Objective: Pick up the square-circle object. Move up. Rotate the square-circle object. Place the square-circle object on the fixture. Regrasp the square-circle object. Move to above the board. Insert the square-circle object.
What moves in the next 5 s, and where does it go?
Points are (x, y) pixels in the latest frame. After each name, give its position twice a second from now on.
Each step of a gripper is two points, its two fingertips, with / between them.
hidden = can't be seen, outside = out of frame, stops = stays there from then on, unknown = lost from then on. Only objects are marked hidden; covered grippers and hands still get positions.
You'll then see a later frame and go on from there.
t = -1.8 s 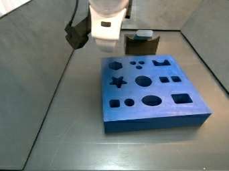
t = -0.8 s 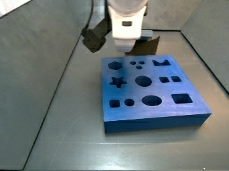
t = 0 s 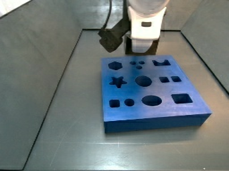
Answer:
light blue square-circle peg: hidden (140, 38) (134, 24) hidden hidden (94, 0) (94, 0) (92, 1) (90, 3) (93, 3) (99, 3)
gripper: (136, 41)/(137, 18) (143, 42)/(144, 18) (137, 26)/(138, 15) (124, 6)/outside outside outside outside outside outside outside outside

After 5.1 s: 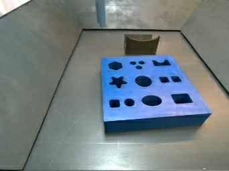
light blue square-circle peg: (100, 3) (100, 3) (98, 4) (98, 19) (100, 31) stops
gripper: outside outside outside (94, 7)/(105, 7) (95, 21)/(106, 21) (95, 21)/(106, 21) (91, 21)/(111, 21) (88, 9)/(112, 8) (86, 4)/(111, 2) (87, 5)/(109, 1) (90, 6)/(107, 0)

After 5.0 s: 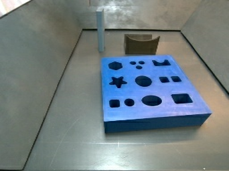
light blue square-circle peg: (101, 30) (101, 30) (101, 30) (101, 30) (101, 30) (101, 30) (101, 30) (101, 30) (100, 29) (99, 24) (99, 12)
gripper: (90, 6)/(107, 0) (94, 7)/outside (98, 7)/outside (103, 7)/outside (106, 6)/(92, 0) (109, 5)/(89, 1) (111, 4)/(87, 2) (110, 6)/(86, 5) (111, 22)/(88, 21) (105, 21)/(95, 21) (106, 4)/(94, 4)

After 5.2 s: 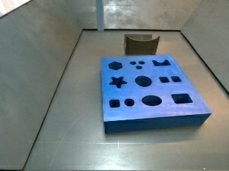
light blue square-circle peg: (99, 5) (100, 0) hidden (104, 0) (107, 3) (110, 5) (113, 12) (114, 33) (110, 46) (117, 59) (127, 71)
gripper: outside outside outside outside outside outside outside (115, 24)/(102, 19) (99, 42)/(92, 32) (107, 58)/(103, 46) (122, 71)/(117, 59)

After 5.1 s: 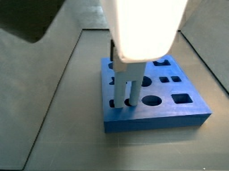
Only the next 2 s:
light blue square-circle peg: (129, 73) (126, 72) (125, 72) (124, 73) (122, 81)
gripper: (122, 72)/(117, 60) (106, 73)/(106, 61) (116, 69)/(115, 58) (114, 71)/(113, 59) (111, 84)/(111, 73)

